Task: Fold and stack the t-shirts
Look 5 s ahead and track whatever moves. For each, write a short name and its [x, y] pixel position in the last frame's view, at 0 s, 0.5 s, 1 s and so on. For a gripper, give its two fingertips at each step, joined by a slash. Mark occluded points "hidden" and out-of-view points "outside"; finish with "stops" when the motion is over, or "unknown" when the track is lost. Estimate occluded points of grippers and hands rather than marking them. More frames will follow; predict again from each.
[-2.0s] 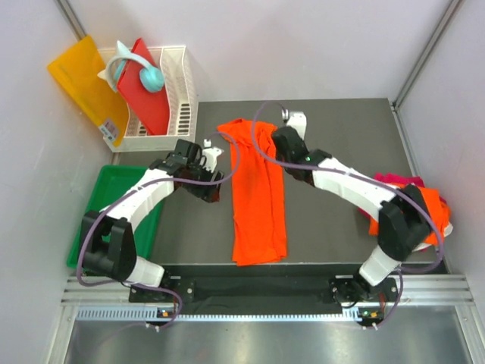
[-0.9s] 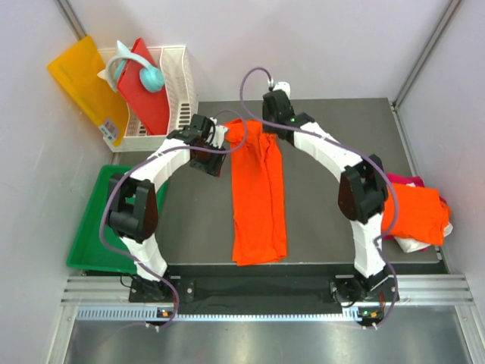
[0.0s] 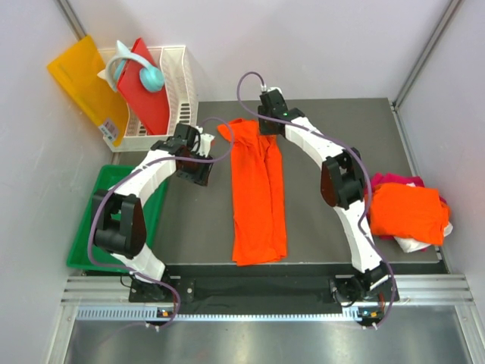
robot's left gripper: [194, 180]/[207, 185] [194, 180]/[207, 185] [196, 183]/[208, 187] [196, 184]/[208, 188] [198, 184]/[210, 188] [199, 185]/[211, 189] [199, 185]/[211, 189] [201, 184]/[213, 187] [198, 181]/[210, 185] [193, 183]/[205, 188] [185, 185]/[196, 188]
robot's right gripper: [262, 132]/[269, 131] [265, 138]/[266, 138] [275, 144]/[275, 144] [284, 148]/[284, 148] [278, 144]/[293, 144] [266, 121]/[275, 122] [255, 134]/[257, 134] [263, 136]/[266, 137] [262, 127]/[275, 129] [250, 177]/[264, 175] [257, 183]/[272, 183]

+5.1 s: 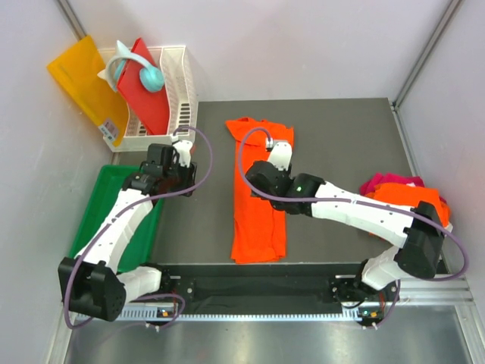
robot's left gripper: [183, 185]/[195, 188] [185, 187]/[196, 190] [185, 188]/[196, 190] [187, 190]/[198, 193] [189, 192]/[200, 195] [192, 195]/[202, 198] [191, 194]/[201, 197] [192, 194]/[202, 196] [195, 195]/[204, 198] [203, 204]/[211, 207] [201, 188]/[211, 190]
robot's right gripper: [256, 184]/[272, 184] [260, 184]/[276, 185] [260, 185]/[276, 186] [263, 189]/[278, 190] [263, 191]/[279, 192] [267, 200]/[282, 201] [253, 191]/[268, 192] [255, 189]/[270, 190] [273, 198]/[288, 201] [278, 215]/[292, 216] [278, 214]/[293, 215]

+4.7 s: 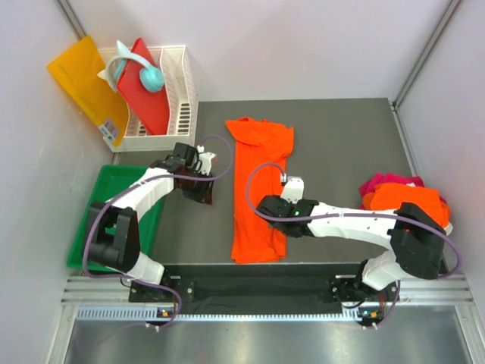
robot's left gripper: [204, 201]/[212, 203] [178, 164]/[191, 164] [171, 171]/[187, 172] [169, 178]/[191, 180] [168, 174]/[190, 176] [168, 174]/[190, 176] [168, 174]/[190, 176] [166, 174]/[189, 175] [188, 149]/[213, 147] [185, 181]/[211, 180] [197, 209]/[220, 205]
robot's right gripper: [276, 218]/[290, 219] [283, 195]/[299, 196] [302, 191]/[318, 193] [306, 193]/[322, 196] [300, 189]/[317, 191] [303, 181]/[319, 183] [295, 183]/[311, 183] [302, 181]/[318, 180] [303, 181]/[319, 180] [305, 184]/[321, 184] [308, 189]/[324, 189]

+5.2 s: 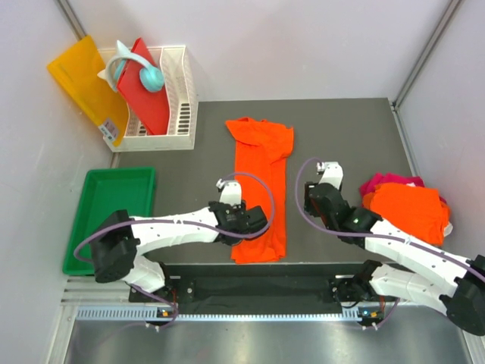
robot's left gripper: [216, 223]/[234, 222] [226, 245]/[241, 244] [230, 255]/[240, 254] [240, 256]/[242, 256] [242, 257]/[242, 257] [242, 258]/[242, 258] [240, 258]/[240, 258] [240, 258]/[240, 258] [239, 259]/[239, 259] [236, 248]/[236, 248] [239, 230]/[239, 230]
robot's right gripper: [307, 198]/[322, 198] [303, 209]/[318, 208] [300, 212]/[315, 211] [299, 217]/[313, 216] [290, 234]/[306, 233] [276, 253]/[293, 249] [278, 250]/[289, 248] [280, 251]/[286, 251] [283, 260]/[283, 260] [292, 252]/[292, 252] [297, 223]/[297, 223]

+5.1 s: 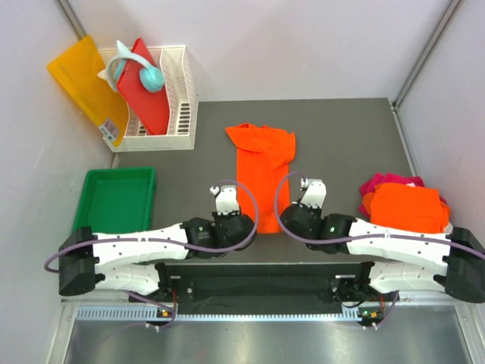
orange t-shirt: [263, 177] [263, 170] [263, 167] stops
robot's left gripper: [239, 224]/[239, 224] [235, 189]/[235, 189] [234, 174]/[234, 174] [240, 169]/[240, 169] [230, 160]/[241, 159] [247, 202]/[247, 202] [250, 201]/[250, 201] [249, 206]/[249, 206] [243, 198]/[246, 197] [237, 199]/[239, 198] [234, 202]/[236, 202]
robot's right gripper: [298, 216]/[298, 216] [294, 182]/[294, 182] [288, 167]/[288, 167] [290, 167]/[291, 167] [287, 156]/[291, 156] [273, 183]/[273, 183] [260, 167]/[261, 167] [266, 143]/[266, 143] [261, 156]/[278, 155] [284, 201]/[299, 201] [288, 204]/[293, 204]

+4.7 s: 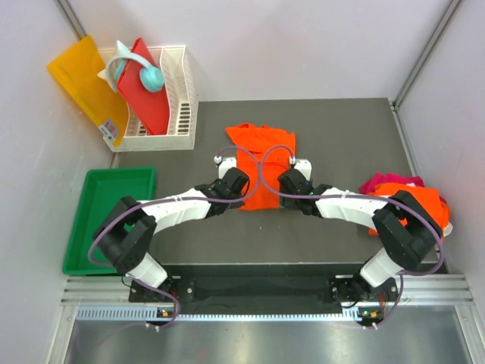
orange t-shirt: [263, 165] [263, 165] [263, 165] [263, 165] [263, 165] [263, 165] [263, 166] [260, 174] [261, 190] [263, 189] [263, 178]
robot's left gripper: [236, 200]/[238, 199] [233, 204]/[235, 204] [231, 206]/[237, 205] [235, 197]/[241, 196] [235, 203]/[241, 202] [236, 206]/[241, 205] [240, 205]/[240, 205] [235, 214]/[235, 214] [237, 234]/[237, 234] [239, 212]/[239, 212] [229, 176]/[229, 176]
robot's right gripper: [283, 201]/[297, 201] [288, 204]/[293, 204] [288, 204]/[293, 204] [287, 204]/[292, 204] [285, 203]/[290, 203] [285, 203]/[290, 203] [287, 204]/[288, 204] [288, 211]/[288, 212] [282, 236]/[283, 236] [296, 222]/[296, 222] [294, 167]/[295, 168]

